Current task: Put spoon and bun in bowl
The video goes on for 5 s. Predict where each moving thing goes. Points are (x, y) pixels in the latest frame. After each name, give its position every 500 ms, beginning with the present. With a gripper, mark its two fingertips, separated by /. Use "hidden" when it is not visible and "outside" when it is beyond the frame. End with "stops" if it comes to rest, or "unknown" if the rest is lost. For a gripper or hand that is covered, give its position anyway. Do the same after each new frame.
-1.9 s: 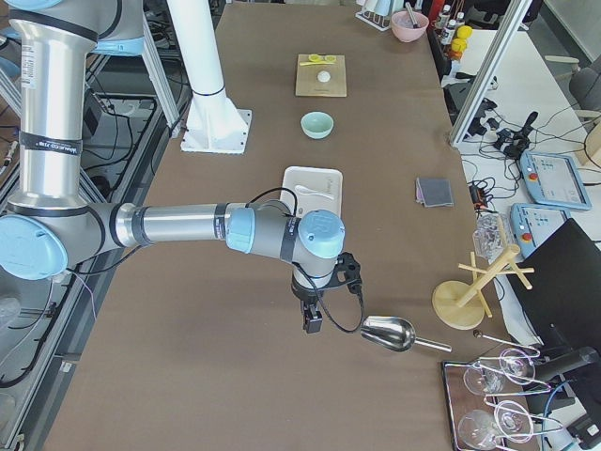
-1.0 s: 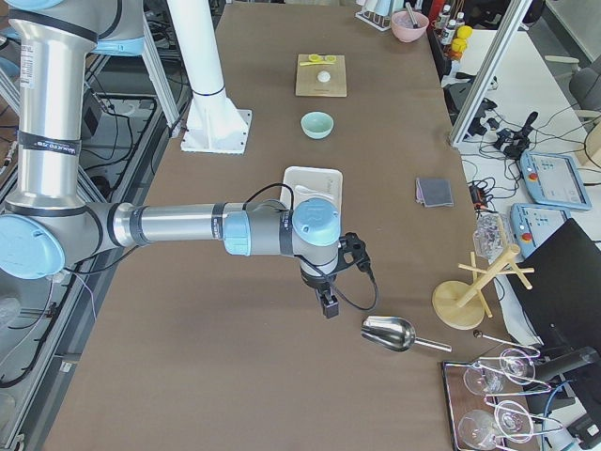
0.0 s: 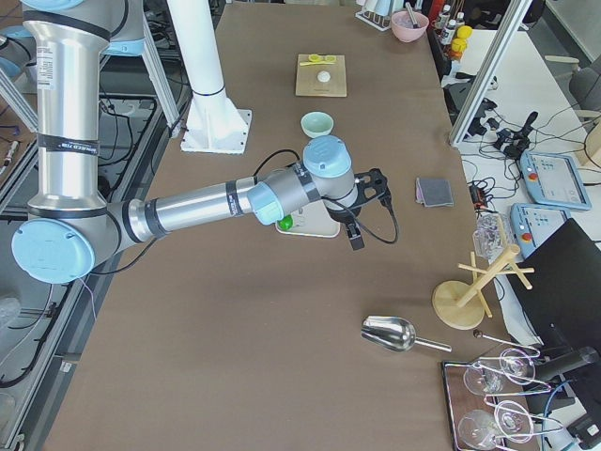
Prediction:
white spoon: hidden hidden (312, 192) (312, 192) (312, 192) (314, 182) (319, 159) (324, 121) (323, 125) (322, 128) (322, 130)
robot's left gripper: outside outside outside outside outside outside outside outside outside outside/(340, 3) (342, 25)/(335, 30)
robot's right gripper: (347, 218)/(358, 247) (347, 194)/(352, 219) (337, 188)/(335, 207) (324, 183)/(322, 200) (321, 188)/(319, 197) (321, 190)/(320, 194) (328, 158)/(327, 159) (330, 122)/(329, 123) (330, 116)/(329, 119) (333, 97)/(326, 112) (345, 105)/(342, 122)

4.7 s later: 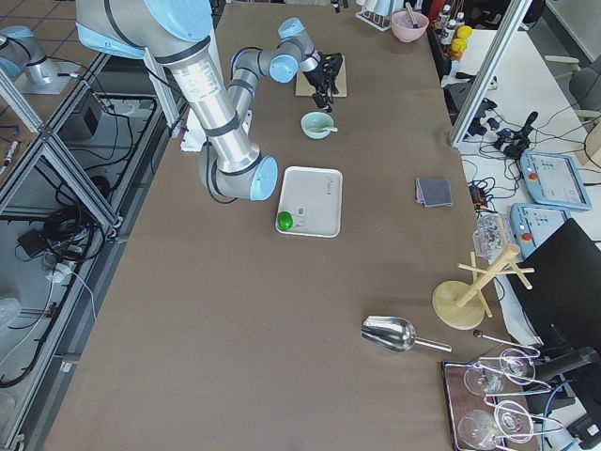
round white bun: hidden hidden hidden (324, 76) (327, 80) hidden hidden hidden hidden (311, 123) (311, 123)
robot's left gripper: (346, 6)/(339, 11) (340, 37)/(332, 42) (328, 65)/(321, 72) (326, 75)/(323, 78) (329, 80)/(328, 81) (323, 96)/(323, 96) (317, 105)/(313, 108) (315, 104)/(310, 108) (329, 85)/(324, 91) (345, 44)/(340, 52) (343, 13)/(339, 22)
robot's right gripper: (336, 96)/(330, 112) (350, 114)/(350, 132) (361, 144)/(367, 164) (361, 150)/(367, 171) (360, 161)/(367, 182) (358, 172)/(366, 194) (357, 175)/(364, 197) (356, 181)/(363, 203) (352, 216)/(361, 240) (330, 260)/(340, 290) (319, 276)/(326, 307)

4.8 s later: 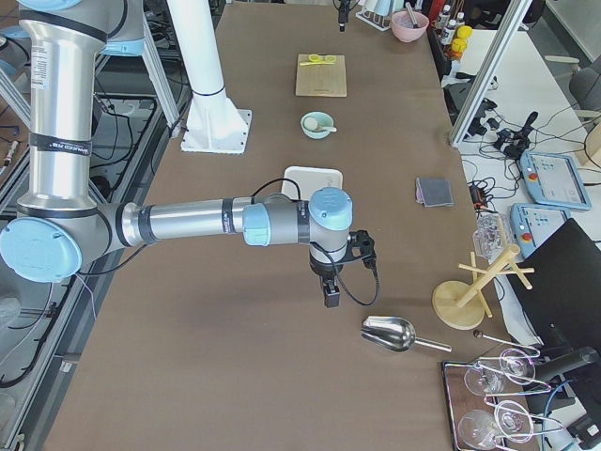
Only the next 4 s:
robot's left gripper: (346, 22)/(342, 31) outside/(335, 6) outside outside outside stops
robot's right gripper: (321, 272)/(329, 302) (316, 281)/(321, 313) stops

